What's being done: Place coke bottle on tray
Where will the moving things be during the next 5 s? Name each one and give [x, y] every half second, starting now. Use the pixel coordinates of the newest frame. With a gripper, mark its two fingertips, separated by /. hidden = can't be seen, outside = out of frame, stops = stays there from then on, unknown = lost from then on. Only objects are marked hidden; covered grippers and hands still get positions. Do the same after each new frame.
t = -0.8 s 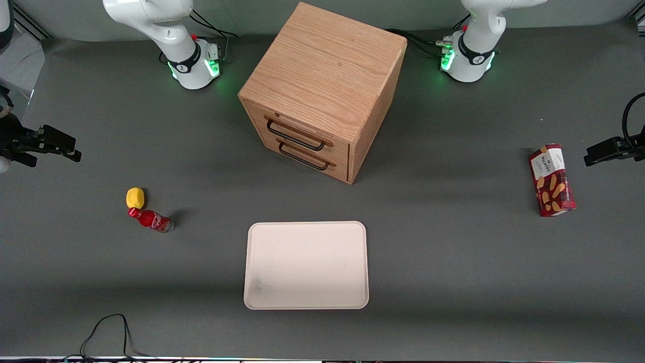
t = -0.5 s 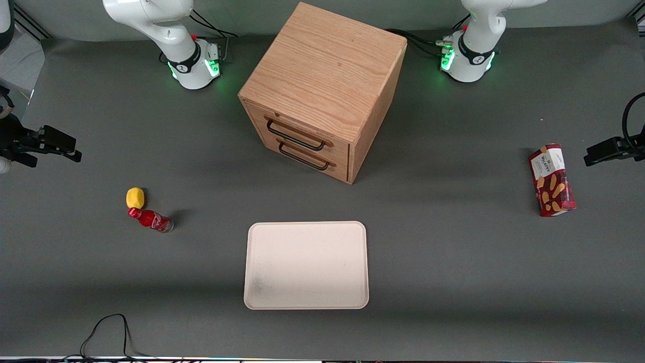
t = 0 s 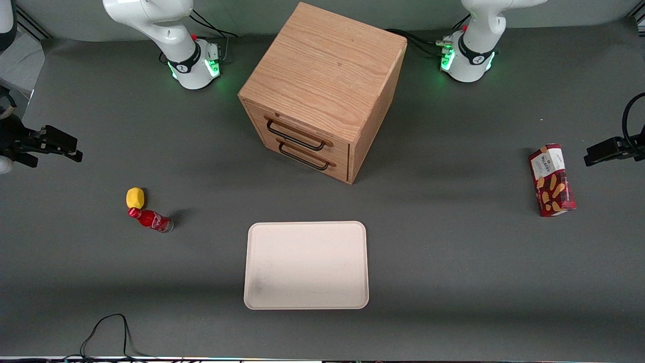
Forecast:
red coke bottle: [152, 220] [152, 220] [152, 220] [152, 220] [152, 220] [152, 220] [152, 220] [152, 220] [152, 220] [151, 217] [113, 201]
left gripper: [82, 159]/[78, 147] [72, 162]/[67, 150] [63, 176]/[58, 164] [90, 189]/[86, 178] [118, 203]/[115, 191] [140, 212]/[138, 202] [151, 216]/[151, 206] [154, 218]/[154, 207] [150, 216]/[150, 206] [142, 216]/[142, 205] [98, 200]/[97, 188]

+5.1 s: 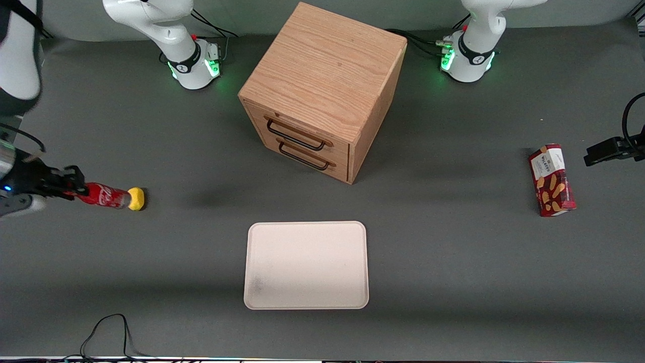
red coke bottle: [102, 196] [102, 193] [170, 214] [229, 223] [240, 244] [257, 268] [260, 277] stops
left gripper: [85, 196]/[84, 183] [85, 192]/[85, 179] [162, 212]/[165, 198] [226, 218]/[233, 205] [239, 236]/[245, 224] [258, 265]/[265, 253] [264, 275]/[271, 263] [253, 268]/[259, 255] [200, 231]/[203, 219] [148, 194]/[147, 182] [104, 167]/[101, 155]

